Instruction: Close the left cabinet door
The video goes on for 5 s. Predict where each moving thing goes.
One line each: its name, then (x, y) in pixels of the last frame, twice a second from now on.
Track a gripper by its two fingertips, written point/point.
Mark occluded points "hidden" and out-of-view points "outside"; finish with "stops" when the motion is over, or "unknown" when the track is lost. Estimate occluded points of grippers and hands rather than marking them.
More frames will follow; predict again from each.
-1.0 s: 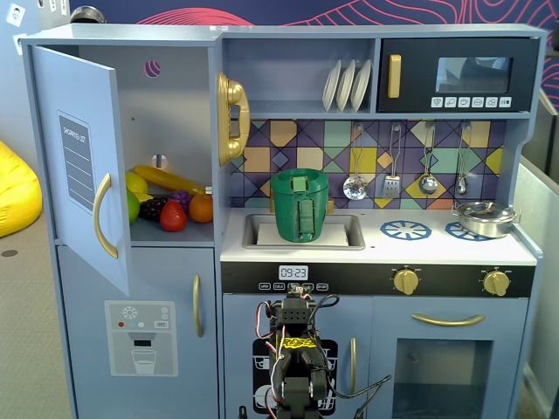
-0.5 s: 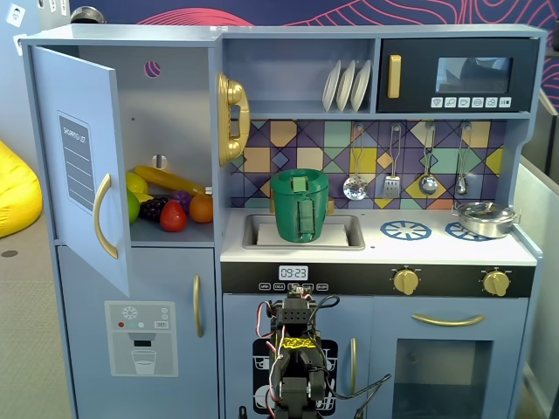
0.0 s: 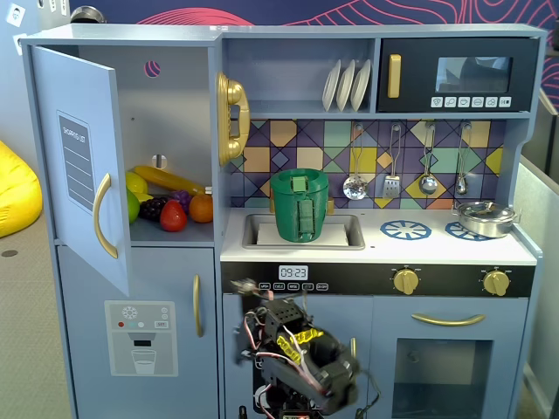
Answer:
blue cabinet door with shopping list: (83, 162) (83, 162) (83, 162) (83, 162) (93, 160) (108, 153) (122, 147) (128, 144) stops
gripper: (258, 372)/(258, 372) (130, 329)/(130, 329) (79, 314)/(79, 314) (55, 299)/(55, 299) (74, 286)/(74, 286) (112, 261)/(112, 261) (162, 240)/(162, 240) (190, 229)/(190, 229) (210, 246)/(210, 246) (264, 275)/(264, 275) (306, 355)/(306, 355)

